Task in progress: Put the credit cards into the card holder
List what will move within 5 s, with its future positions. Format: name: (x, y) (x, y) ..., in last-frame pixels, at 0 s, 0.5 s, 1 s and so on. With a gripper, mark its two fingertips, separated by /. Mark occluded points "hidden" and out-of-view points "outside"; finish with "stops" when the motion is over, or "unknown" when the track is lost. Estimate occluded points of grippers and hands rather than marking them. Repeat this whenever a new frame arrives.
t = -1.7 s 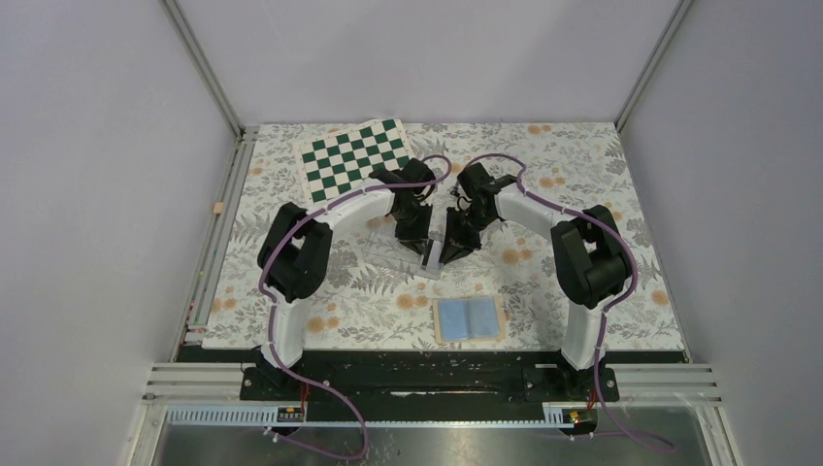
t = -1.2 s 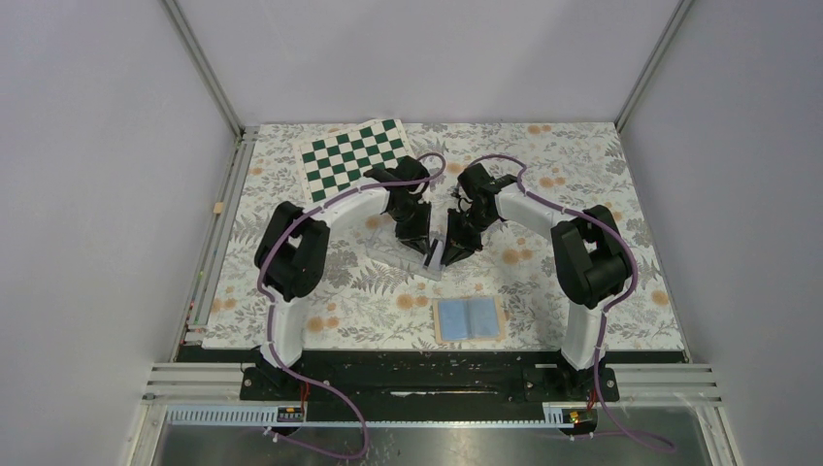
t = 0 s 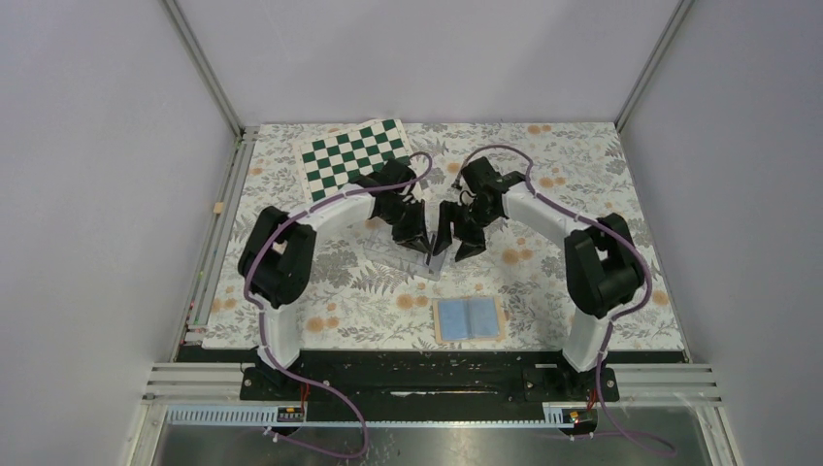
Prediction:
silver credit card with black stripe: (433, 252) (429, 251) (425, 250) (426, 251) (426, 252) (441, 273) (464, 306) (477, 315) stops
robot's left gripper: (429, 250)/(430, 250) (414, 235)/(415, 234) (416, 251)/(416, 250) (416, 252)/(416, 252) (418, 254)/(418, 254) (414, 263)/(419, 254) (410, 305)/(422, 296) (421, 327)/(427, 324) (427, 322)/(430, 320) stops
robot's right gripper: (434, 254)/(455, 259) (436, 239)/(457, 246) (433, 247)/(436, 252) (433, 250)/(433, 252) (427, 254)/(427, 256) (429, 261)/(429, 261) (464, 308)/(464, 308) (474, 312)/(474, 312) stops

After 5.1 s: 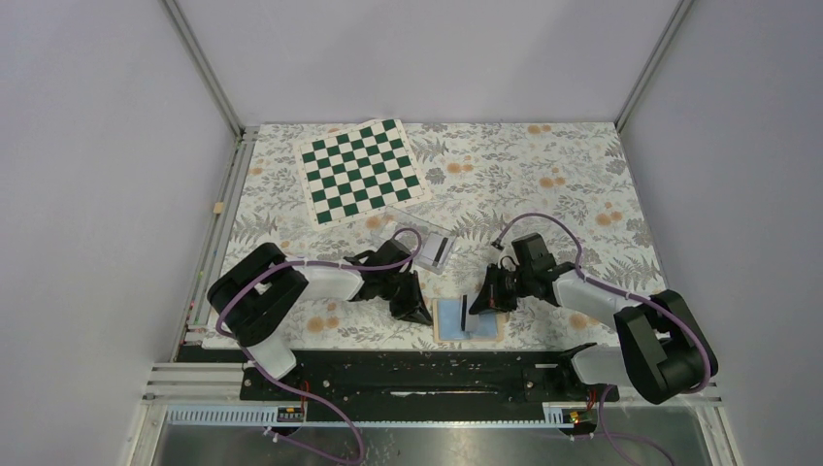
robot's right gripper: (470, 311)/(470, 311) (472, 314)/(472, 314) (474, 308)/(474, 308) (471, 303)/(471, 303) (473, 315)/(473, 315) (472, 318)/(472, 318) (472, 318)/(473, 318) (473, 320)/(474, 320) (468, 320)/(468, 320) (470, 317)/(481, 321) (472, 320)/(491, 324)

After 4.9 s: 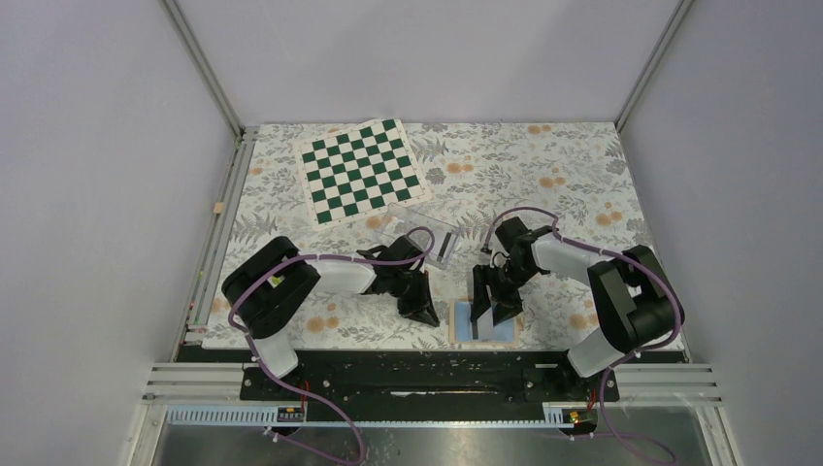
silver credit card with black stripe: (485, 322) (473, 322) (469, 322) (465, 322) (465, 323) (464, 323) (469, 323) (475, 322) (485, 323) stops
robot's left gripper: (437, 324)/(438, 324) (442, 324)/(442, 324) (442, 324)/(443, 324) (437, 317)/(449, 314) (450, 319)/(460, 315) (448, 319)/(459, 316) (453, 318)/(463, 315) (462, 318)/(470, 315) (479, 319)/(488, 316) (493, 319)/(509, 312) (447, 256)/(461, 248)
robot's right gripper: (471, 320)/(490, 324) (472, 324)/(483, 325) (465, 325)/(473, 326) (465, 320)/(478, 320) (474, 328)/(478, 328) (474, 329)/(476, 329) (475, 330)/(475, 330) (473, 325)/(475, 325) (496, 311)/(498, 310) (506, 301)/(508, 301) (486, 283)/(493, 284)

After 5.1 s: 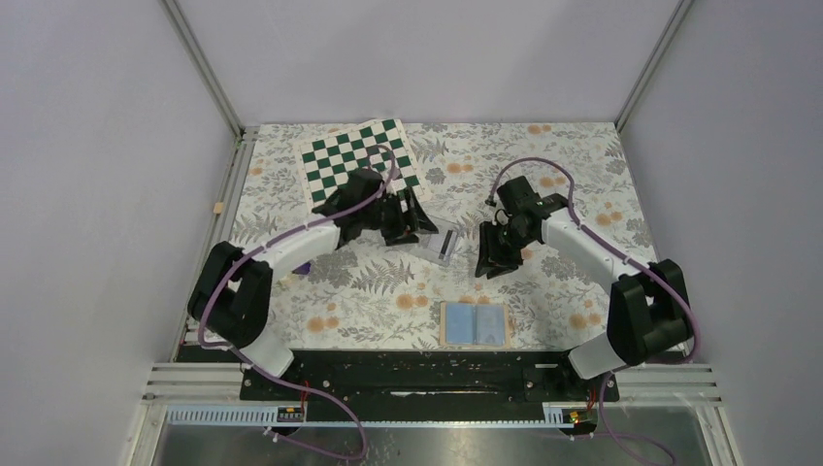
robot's left gripper: (420, 239)/(437, 230) (415, 234)/(427, 230) (426, 242)/(435, 240) (431, 242)/(432, 241) stops
robot's right gripper: (476, 275)/(487, 276) (446, 247)/(459, 252) stops

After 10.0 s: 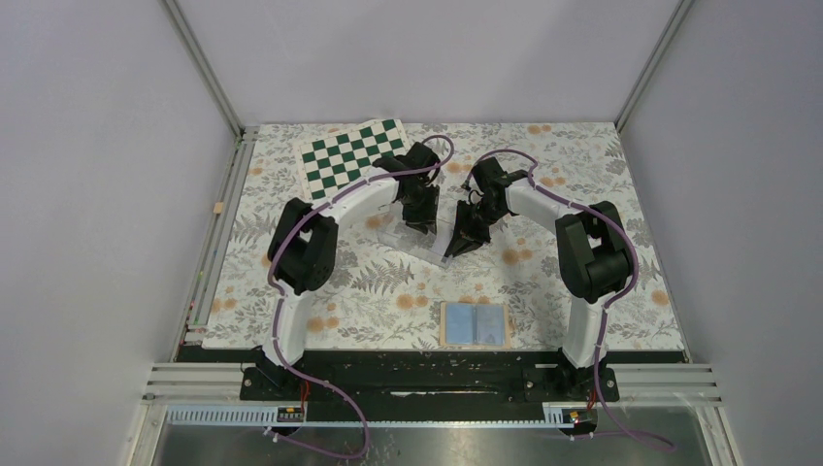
robot's left gripper: (428, 232)/(435, 232) (433, 241)/(437, 241) (435, 242)/(435, 242) (437, 243)/(437, 243) (443, 238)/(445, 238) (434, 243)/(442, 244) (429, 247)/(441, 249) (435, 245)/(436, 246) (438, 244)/(438, 244) (435, 235)/(444, 236) (433, 242)/(439, 243)

